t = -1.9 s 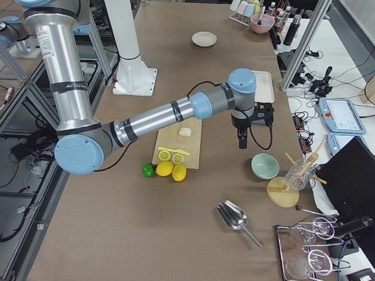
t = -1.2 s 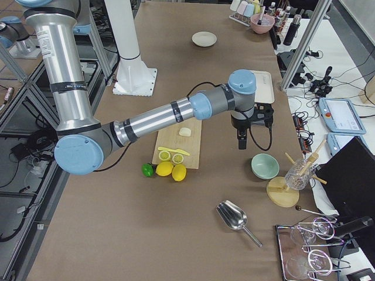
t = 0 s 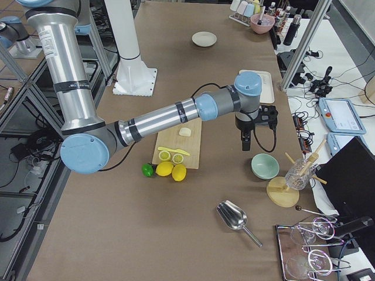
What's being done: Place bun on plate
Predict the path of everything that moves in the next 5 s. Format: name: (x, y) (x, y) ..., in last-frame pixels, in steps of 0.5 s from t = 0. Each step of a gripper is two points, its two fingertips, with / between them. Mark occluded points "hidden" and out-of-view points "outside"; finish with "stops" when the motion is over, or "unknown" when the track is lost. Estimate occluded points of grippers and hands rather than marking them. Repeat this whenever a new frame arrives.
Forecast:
robot's left gripper: outside outside outside (229, 4)/(227, 9) (221, 16)/(217, 20) (215, 23)/(211, 26) (212, 27)/(208, 30) (211, 30)/(206, 33) (210, 33)/(206, 35) (210, 34)/(209, 34) (218, 32)/(218, 33)
robot's right gripper: (245, 131)/(245, 149) (244, 132)/(245, 150) (245, 127)/(246, 145) (246, 118)/(247, 135) (247, 115)/(249, 131) stops

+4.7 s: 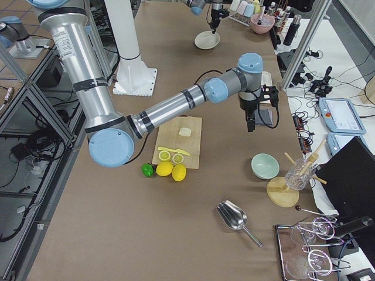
cream round plate: (207, 40) (212, 46) (218, 51) (211, 65) (206, 74) (204, 79) stops
robot's left gripper: (212, 33)/(212, 33) (223, 34)/(222, 34) (223, 43)/(223, 43) (212, 59)/(212, 59) (206, 67)/(205, 68) (206, 68)/(206, 68) (210, 62)/(207, 65) (225, 46)/(221, 49) (235, 29)/(232, 33) (238, 21)/(235, 25) (237, 19)/(235, 23)
robot's right gripper: (248, 115)/(250, 131) (246, 115)/(249, 130) (246, 113)/(249, 128) (245, 112)/(248, 127) (244, 112)/(247, 126) (243, 111)/(247, 126) (242, 111)/(245, 126) (238, 114)/(241, 129) (226, 120)/(228, 134) (206, 118)/(207, 132) (195, 119)/(196, 131)

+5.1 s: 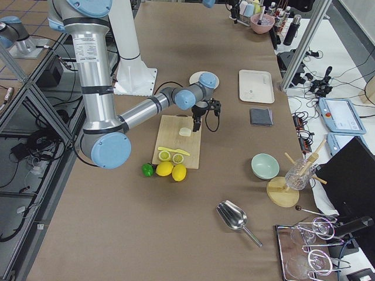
pale bun: (185, 132) (185, 132) (185, 132) (185, 132) (187, 129) (191, 124) (205, 106) (216, 88) (216, 79) (214, 81) (212, 83)
robot's right gripper: (194, 119)/(194, 131) (189, 122)/(189, 134) (188, 125)/(189, 136) (187, 127)/(187, 136) (186, 127)/(187, 133) (190, 124)/(190, 125) (208, 104)/(208, 105) (219, 84)/(219, 84) (216, 77)/(217, 78) (208, 71)/(208, 72) (206, 69)/(208, 74)

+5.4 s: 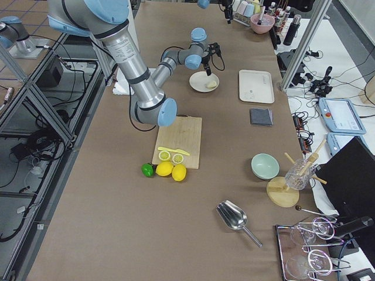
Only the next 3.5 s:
robot's left gripper: (231, 19)/(228, 23) (230, 15)/(228, 19) (235, 3)/(234, 6) outside outside outside outside outside
robot's right gripper: (205, 65)/(209, 75) (209, 62)/(212, 73) (228, 72)/(231, 84) (247, 88)/(252, 102) (253, 113)/(260, 128) (254, 132)/(261, 149) (245, 149)/(250, 168) (244, 151)/(248, 170)

